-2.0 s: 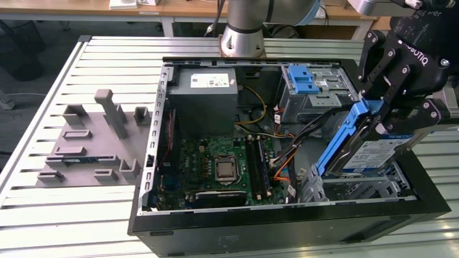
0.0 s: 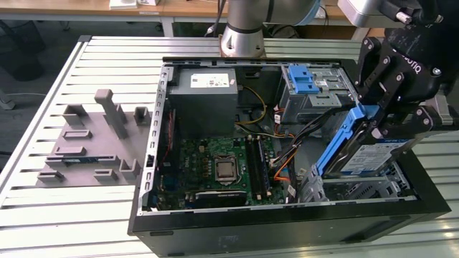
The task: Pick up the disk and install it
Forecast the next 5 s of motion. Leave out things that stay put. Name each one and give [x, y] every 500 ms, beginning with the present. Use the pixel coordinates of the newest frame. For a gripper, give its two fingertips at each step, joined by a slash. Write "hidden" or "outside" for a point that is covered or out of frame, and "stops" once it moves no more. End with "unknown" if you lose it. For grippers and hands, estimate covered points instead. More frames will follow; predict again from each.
hard disk in blue caddy: [373, 145] [372, 146] [371, 147] [370, 148] [369, 149] [368, 150] [368, 150] [367, 152] [366, 153] stops
gripper: [357, 123]/[366, 139] [356, 125]/[364, 141] [355, 126]/[363, 142] [354, 127]/[362, 144] [353, 128]/[361, 145] [353, 129]/[361, 145] [352, 130]/[360, 146] [352, 131]/[359, 147] [351, 132]/[358, 148] stops

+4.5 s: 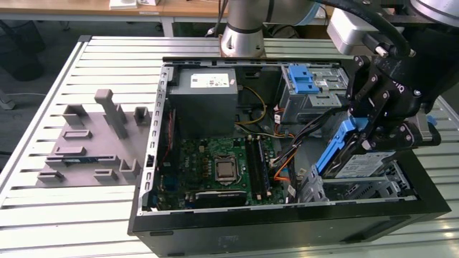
hard disk in blue caddy: [365, 154] [364, 155] [363, 156] [362, 157] [361, 159] [361, 160] [360, 161] [359, 162] [358, 163] stops
gripper: [350, 133]/[357, 149] [349, 135]/[356, 151] [348, 136]/[355, 152] [347, 137]/[354, 153] [346, 138]/[353, 154] [345, 140]/[352, 156] [344, 141]/[351, 157] [343, 142]/[350, 158] [343, 143]/[349, 159] stops

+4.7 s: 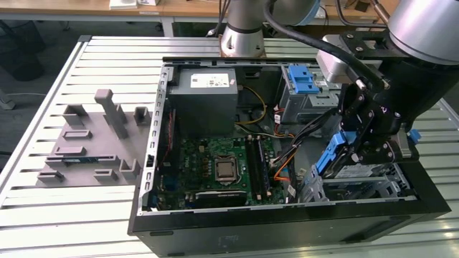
hard disk in blue caddy: [357, 165] [356, 166] [356, 166] [356, 166] [356, 166] [347, 177] [340, 185] stops
gripper: [342, 145]/[348, 161] [341, 146]/[347, 162] [341, 146]/[347, 162] [341, 146]/[347, 162] [341, 146]/[347, 162] [340, 144]/[348, 164] [339, 145]/[348, 164] [341, 150]/[345, 160] [343, 154]/[343, 155] stops

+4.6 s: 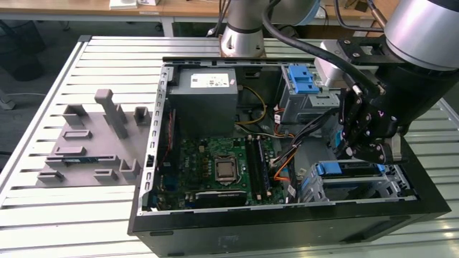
gripper: [343, 155]/[343, 155] [343, 155]/[343, 155] [343, 155]/[343, 155] [345, 155]/[345, 155] [350, 154]/[350, 155] [356, 154]/[356, 154] [361, 154]/[362, 154] [366, 154]/[366, 154] [369, 153]/[369, 154] [371, 153]/[372, 154] [373, 153]/[373, 153]

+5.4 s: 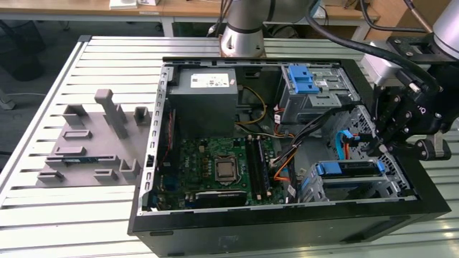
gripper: [374, 152]/[374, 152] [375, 151]/[375, 151] [376, 149]/[376, 150] [374, 146]/[374, 146] [372, 142]/[372, 142] [370, 138]/[370, 139] [368, 136]/[369, 136] [368, 135]/[368, 135] [368, 135]/[368, 135] [368, 135]/[369, 136] [366, 132]/[369, 136]

